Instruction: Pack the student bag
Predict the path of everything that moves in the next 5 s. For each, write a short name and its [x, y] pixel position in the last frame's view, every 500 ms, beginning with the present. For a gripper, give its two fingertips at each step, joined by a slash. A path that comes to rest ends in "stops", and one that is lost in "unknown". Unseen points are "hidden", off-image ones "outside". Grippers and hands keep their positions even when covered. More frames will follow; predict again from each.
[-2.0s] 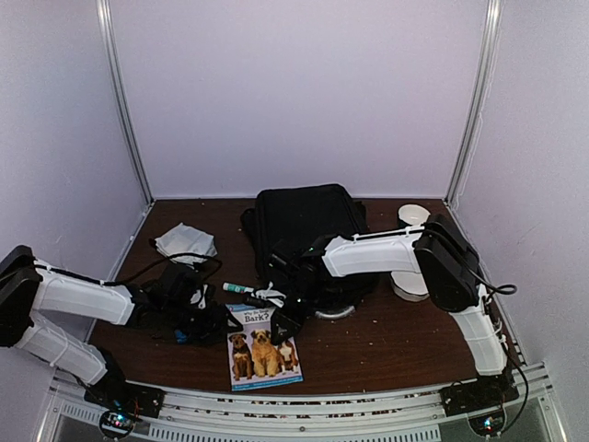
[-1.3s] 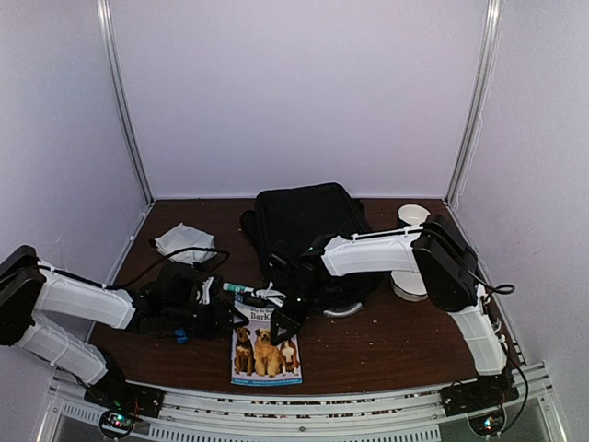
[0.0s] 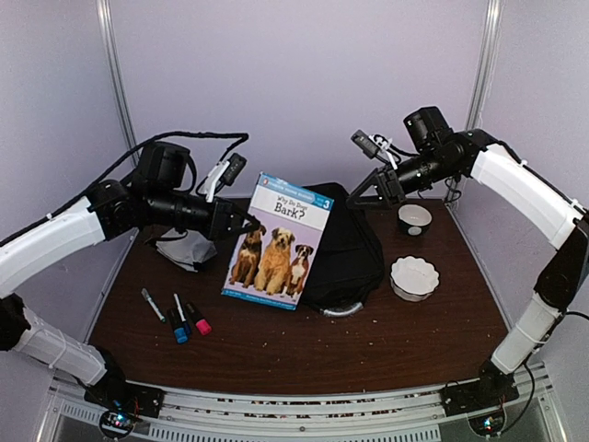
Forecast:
dog picture book: [278, 241] [305, 195] [326, 172] [326, 178] [314, 176] [312, 175] [310, 175] [326, 174] [348, 174] [379, 185] [396, 196]
robot's left gripper: [257, 224]/[258, 224] [293, 175]/[294, 175] [297, 155]/[297, 155] [301, 163]/[301, 163] [286, 166]/[287, 165] [282, 161]/[282, 161] [281, 165]/[281, 165] [280, 163]/[280, 163] [269, 168]/[279, 166] [286, 218]/[299, 226] [322, 259]/[335, 282]
robot's right gripper: [348, 206]/[351, 199] [361, 203]/[365, 198] [359, 155]/[360, 156] [345, 157]/[337, 163] [335, 186]/[334, 188] [330, 199]/[331, 200] [329, 204]/[330, 204] [328, 207]/[329, 207] [340, 209]/[341, 209] [394, 212]/[395, 211] [412, 233]/[412, 233]

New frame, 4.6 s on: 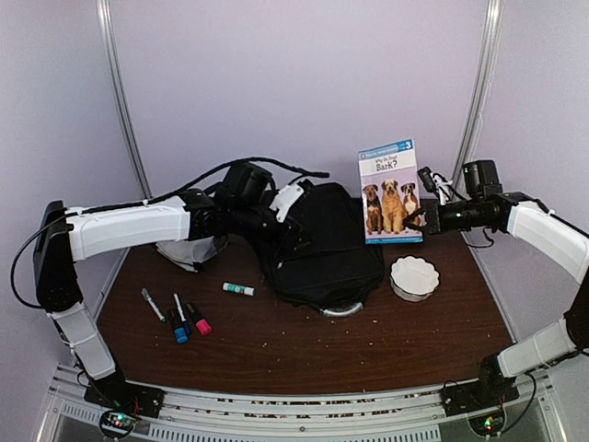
dog picture book: [391, 193] [398, 197] [401, 197] [403, 192] [415, 154] [404, 201] [386, 240] [368, 279] [337, 282] [323, 278] [323, 268]
robot's left gripper: [301, 232]/[314, 244] [325, 265]/[337, 287] [324, 279]/[332, 298] [326, 284]/[328, 288] [328, 262]/[328, 262] [323, 217]/[323, 217] [316, 201]/[316, 201] [318, 200]/[318, 200] [315, 197]/[315, 197] [319, 206]/[319, 206] [321, 210]/[321, 210]
robot's right gripper: [404, 222]/[405, 222] [413, 229]/[414, 229] [413, 226]/[413, 226] [412, 226]/[413, 226] [429, 188]/[430, 188] [421, 229]/[422, 229] [404, 274]/[405, 274] [387, 300]/[387, 301] [355, 295]/[355, 296] [343, 293]/[344, 294] [342, 285]/[342, 286]

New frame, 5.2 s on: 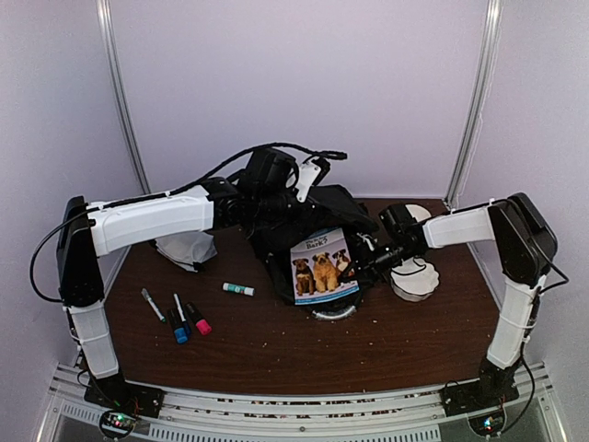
dog picture book: [323, 264] [325, 264] [328, 263] [336, 265] [335, 266] [331, 268] [327, 269] [322, 270] [321, 270] [319, 265] [318, 247]
black backpack: [314, 246] [315, 247] [319, 249] [327, 251] [327, 253] [325, 254] [323, 256] stops
robot's right gripper: [340, 280]/[341, 281] [340, 276]/[347, 282] [347, 268]/[359, 275] [375, 279]/[388, 275] [381, 301]/[386, 293] [392, 298]/[389, 288] [380, 266]/[379, 250] [343, 305]/[341, 282] [340, 309]/[338, 285] [337, 300]/[336, 282] [332, 277]/[333, 265]

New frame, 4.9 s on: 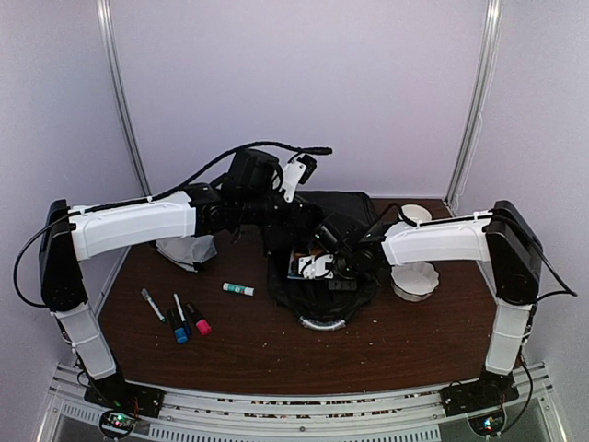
robot's left gripper: [312, 209]/[312, 209] [310, 209]/[310, 209] [309, 208]/[309, 208] [309, 211]/[309, 211] [311, 218]/[311, 218] [311, 227]/[311, 227] [311, 244]/[311, 244] [300, 249]/[313, 261] [236, 225]/[255, 233] [185, 264]/[204, 260] [191, 265]/[206, 259]
robot's right gripper: [332, 278]/[333, 265] [332, 272]/[333, 257] [338, 281]/[342, 260] [378, 288]/[382, 272] [385, 234]/[398, 225] [374, 228]/[387, 224] [353, 226]/[365, 227] [352, 210]/[365, 211] [375, 191]/[386, 190] [377, 207]/[386, 204] [375, 210]/[383, 206]

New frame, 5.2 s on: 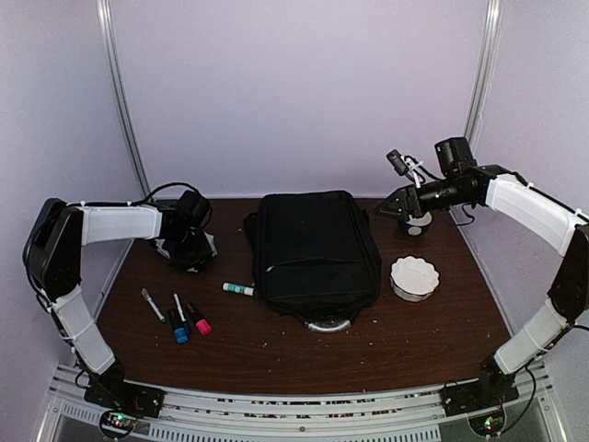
white zippered pouch: [185, 246] [184, 247] [184, 247] [181, 243] [201, 215] [280, 202] [334, 279] [358, 340] [338, 346] [332, 347] [332, 347]
robot's left gripper: [192, 265]/[205, 258] [193, 271]/[203, 266] [187, 271]/[199, 265] [184, 254]/[184, 254] [190, 191]/[191, 191] [287, 170]/[288, 170] [346, 255]/[346, 255] [341, 315]/[341, 316] [298, 314]/[294, 330] [259, 239]/[268, 256] [256, 295]/[264, 307]
robot's right gripper: [374, 212]/[382, 208] [372, 214]/[380, 210] [372, 216]/[379, 212] [370, 219]/[377, 215] [369, 223]/[376, 219] [370, 220]/[377, 217] [377, 216]/[385, 213] [378, 216]/[386, 213] [379, 216]/[386, 212] [370, 268]/[371, 255] [388, 335]/[385, 320]

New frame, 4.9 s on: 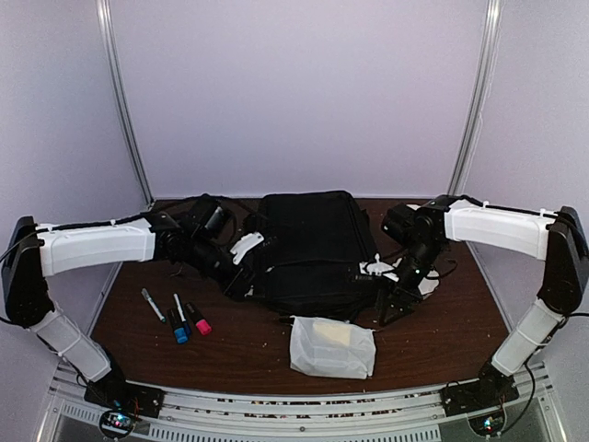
white zippered pouch: [332, 347] [332, 347] [332, 347] [332, 345] [335, 329] [337, 326] [336, 325] [339, 323] [347, 317] [352, 337] [352, 341]
robot's left gripper: [260, 286]/[268, 298] [275, 317]/[280, 334] [281, 311]/[285, 326] [282, 316]/[285, 326] [289, 300]/[289, 300] [288, 320]/[289, 325] [281, 308]/[284, 321] [259, 281]/[267, 298] [255, 277]/[266, 292] [254, 268]/[265, 282] [254, 268]/[265, 282]
robot's right gripper: [381, 326]/[378, 312] [389, 341]/[386, 324] [383, 343]/[380, 326] [378, 337]/[377, 330] [382, 307]/[382, 306] [393, 330]/[391, 317] [370, 311]/[368, 292] [342, 317]/[339, 301] [352, 309]/[352, 307] [362, 338]/[358, 321] [350, 352]/[345, 333]

